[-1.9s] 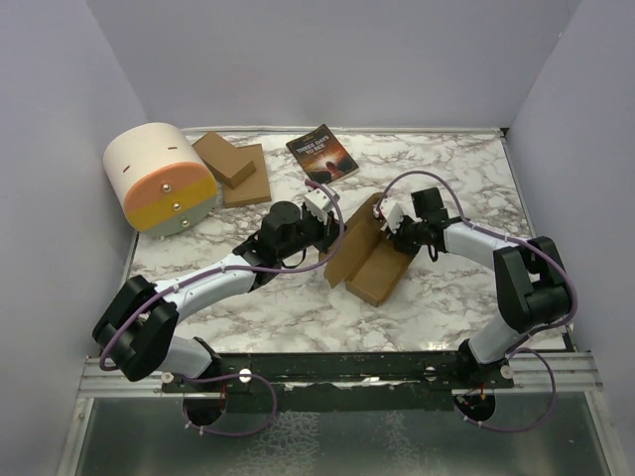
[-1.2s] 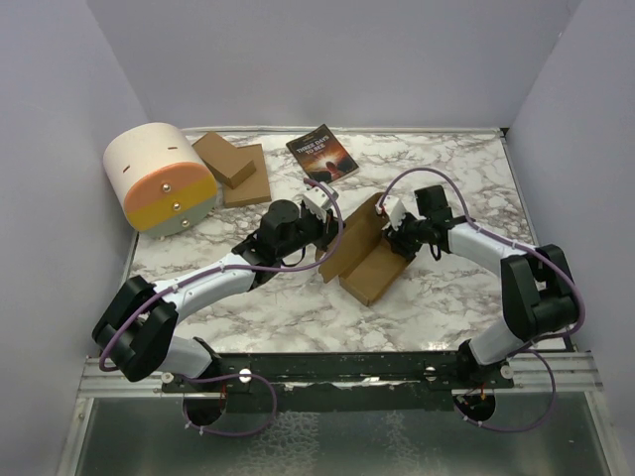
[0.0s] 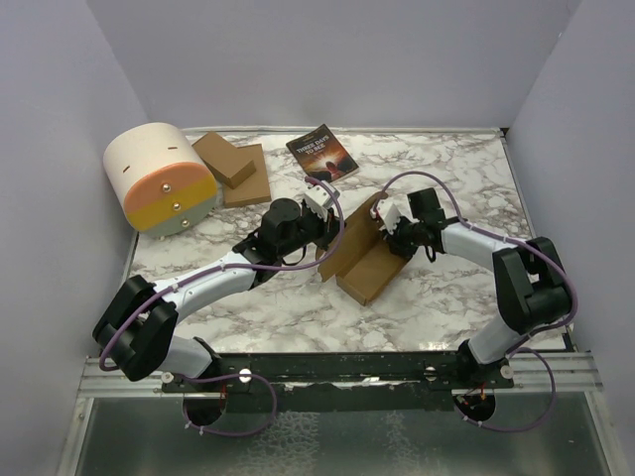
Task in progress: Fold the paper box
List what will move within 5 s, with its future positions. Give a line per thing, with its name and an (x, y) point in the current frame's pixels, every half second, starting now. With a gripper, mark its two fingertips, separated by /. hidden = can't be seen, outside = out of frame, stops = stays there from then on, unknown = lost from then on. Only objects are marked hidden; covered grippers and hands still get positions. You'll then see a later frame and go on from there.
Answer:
robot's left gripper: (346, 223)/(346, 223) (345, 223)/(346, 223) (346, 221)/(346, 221) (347, 220)/(347, 220) (347, 221)/(348, 221) (348, 220)/(348, 220) (348, 220)/(348, 220) (347, 220)/(348, 220) (352, 219)/(352, 220) (349, 216)/(358, 224) (287, 198)/(288, 198)
robot's right gripper: (392, 251)/(395, 244) (391, 250)/(397, 239) (393, 249)/(399, 239) (396, 247)/(398, 245) (394, 243)/(396, 240) (390, 251)/(393, 245) (387, 251)/(396, 237) (398, 245)/(409, 228) (396, 249)/(399, 247) (396, 242)/(397, 241) (394, 244)/(395, 242)

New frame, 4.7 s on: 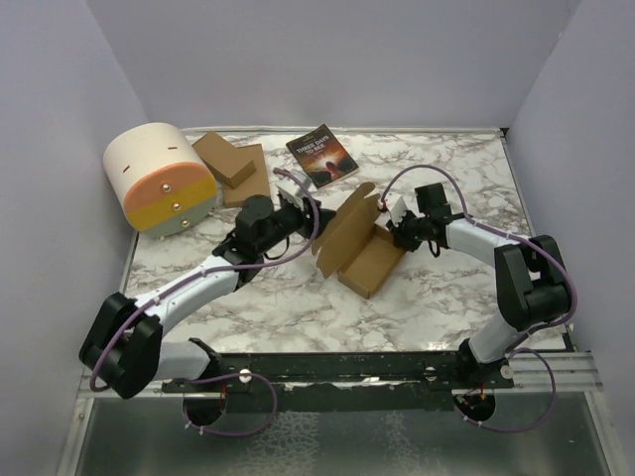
brown cardboard box: (360, 243) (358, 245) (357, 247) (357, 248) (360, 248) (366, 252) (370, 254) (366, 252) stops
robot's left gripper: (322, 202)/(333, 210) (306, 221)/(306, 222) (341, 235)/(342, 236) (343, 235)/(343, 235) (349, 235)/(350, 235) (358, 234)/(359, 235) stops
robot's right gripper: (395, 243)/(396, 241) (392, 245)/(394, 243) (387, 248)/(393, 238) (404, 227)/(411, 215) (416, 258)/(417, 256) (396, 250)/(397, 248) (403, 249)/(405, 246) (405, 228)/(414, 214) (399, 227)/(405, 219) (401, 222)/(403, 220) (399, 225)/(401, 222)

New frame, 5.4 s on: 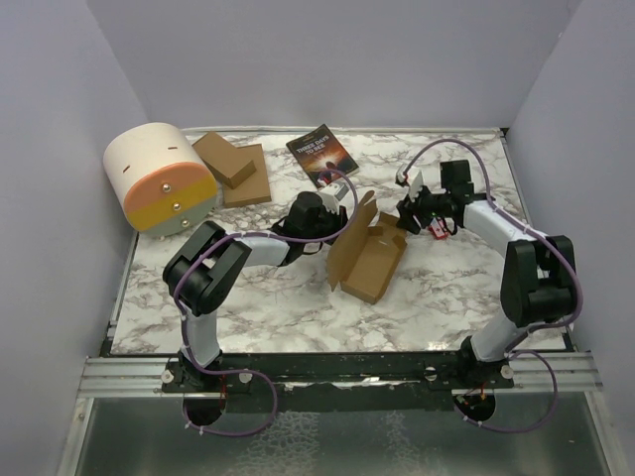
robot's right gripper: (397, 224)/(406, 211) (398, 225)/(402, 218) (398, 236)/(402, 226) (398, 235)/(400, 230) (398, 234)/(399, 232) (393, 236)/(394, 235) (393, 232)/(398, 224) (397, 218)/(404, 207) (398, 218)/(399, 216) (400, 218)/(401, 216) (395, 215)/(404, 201)

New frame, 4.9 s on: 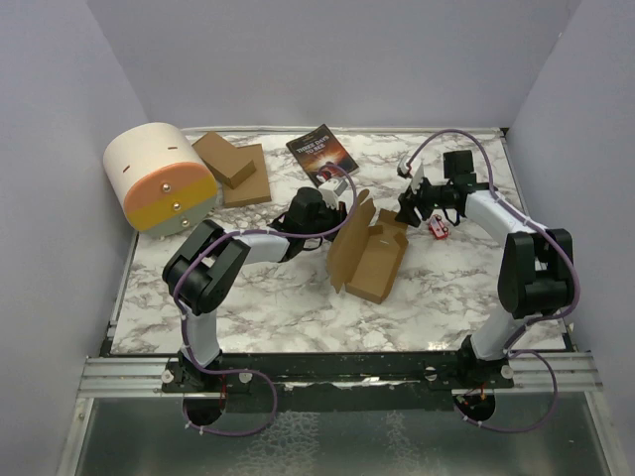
brown cardboard box: (366, 249) (366, 249) (363, 243) (362, 243) (362, 240) (362, 235) stops
robot's left gripper: (358, 231)/(359, 231) (358, 232)/(358, 233) (343, 228)/(346, 228) (330, 213)/(336, 213) (327, 213)/(338, 215) (341, 222)/(343, 223) (342, 211)/(342, 211) (346, 210)/(346, 210) stops
robot's right gripper: (396, 218)/(404, 204) (396, 217)/(398, 214) (399, 215)/(400, 214) (399, 216)/(399, 215) (398, 216)/(399, 215) (398, 215)/(399, 213) (400, 207)/(401, 205) (392, 214)/(393, 213) (390, 218)/(392, 215) (386, 223)/(389, 217) (384, 230)/(390, 216)

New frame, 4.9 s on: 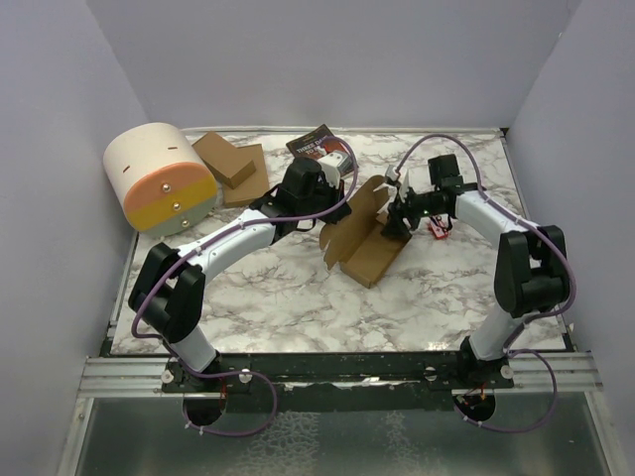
robot's right gripper: (382, 232)/(388, 218) (391, 219)/(395, 211) (413, 198)/(416, 191) (429, 202)/(430, 201) (413, 213)/(415, 212) (409, 218)/(409, 218) (403, 225)/(404, 223) (395, 225)/(399, 220) (392, 226)/(397, 220) (386, 223)/(390, 219) (386, 220)/(387, 218)

